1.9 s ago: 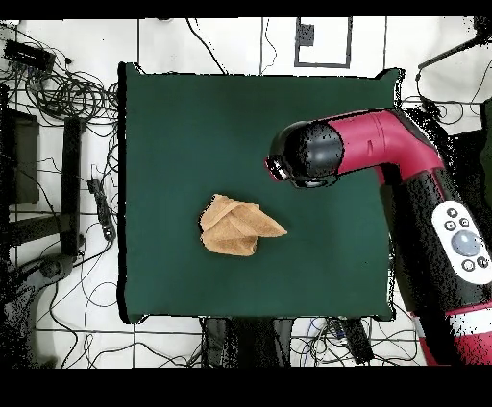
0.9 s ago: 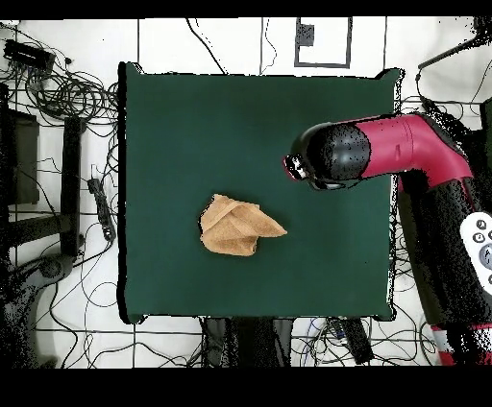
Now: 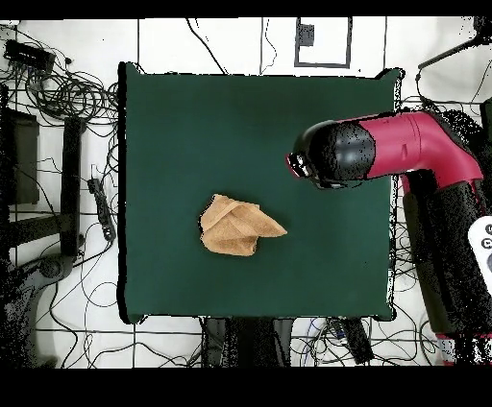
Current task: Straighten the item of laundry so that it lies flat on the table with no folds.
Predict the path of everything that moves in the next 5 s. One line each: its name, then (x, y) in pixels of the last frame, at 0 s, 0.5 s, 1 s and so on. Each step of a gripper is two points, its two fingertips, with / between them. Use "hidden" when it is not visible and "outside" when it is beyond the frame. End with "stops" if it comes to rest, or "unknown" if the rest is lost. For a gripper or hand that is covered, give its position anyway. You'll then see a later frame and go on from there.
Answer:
gripper: (304, 160)/(320, 151) (305, 161)/(321, 152) (300, 167)/(316, 157) (294, 172)/(309, 162) (291, 178)/(306, 168) (289, 179)/(303, 169) (285, 178)/(300, 168) (278, 174)/(293, 164) (276, 176)/(290, 165) (278, 179)/(292, 169) (281, 181)/(295, 171)

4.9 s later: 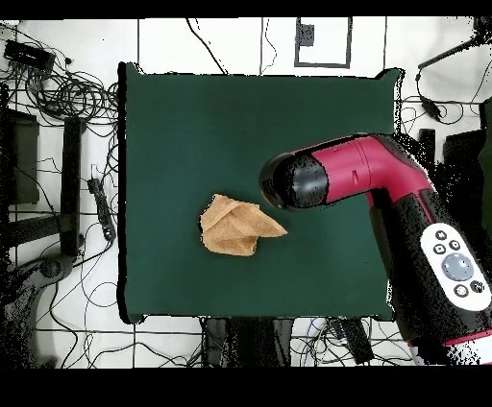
gripper: (280, 181)/(294, 171) (281, 181)/(295, 170) (278, 178)/(292, 168) (275, 179)/(288, 169) (276, 180)/(289, 169) (275, 181)/(288, 171) (274, 184)/(287, 174) (268, 187)/(281, 177) stops

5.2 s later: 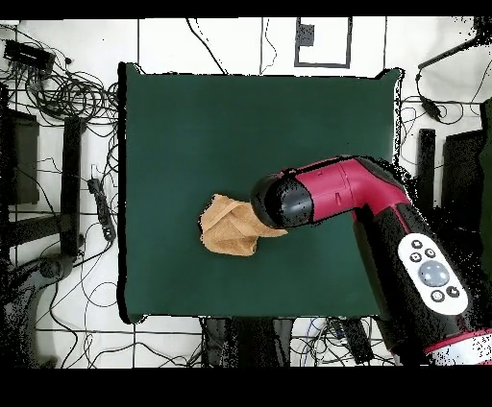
gripper: (272, 190)/(285, 180) (273, 189)/(286, 179) (272, 189)/(285, 179) (273, 194)/(286, 184) (269, 203)/(282, 193) (266, 209)/(279, 199) (263, 207)/(275, 197) (265, 208)/(277, 197) (266, 209)/(278, 199) (265, 210)/(277, 200) (265, 212)/(277, 203)

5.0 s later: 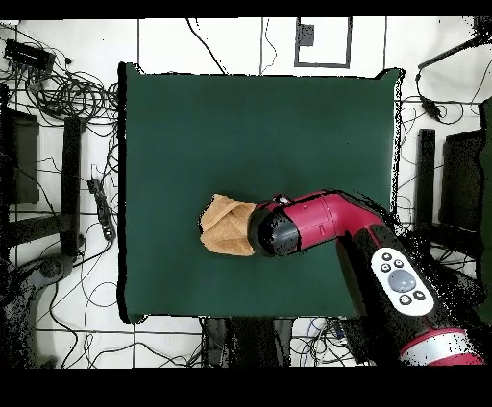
gripper: (265, 212)/(277, 203) (265, 213)/(277, 203) (260, 216)/(271, 206) (256, 221)/(267, 211) (254, 225)/(265, 215) (253, 225)/(264, 216) (256, 224)/(267, 215) (258, 220)/(269, 211) (258, 219)/(269, 211) (259, 217)/(270, 209) (258, 214)/(270, 205)

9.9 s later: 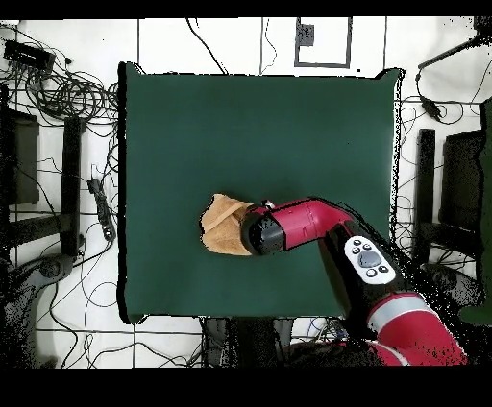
gripper: (251, 215)/(262, 207) (251, 215)/(263, 207) (252, 213)/(252, 213) (252, 213)/(252, 213) (252, 213)/(252, 213) (252, 213)/(252, 213) (252, 213)/(252, 213) (252, 213)/(252, 213) (251, 214)/(251, 214) (252, 212)/(252, 212) (255, 208)/(255, 208)

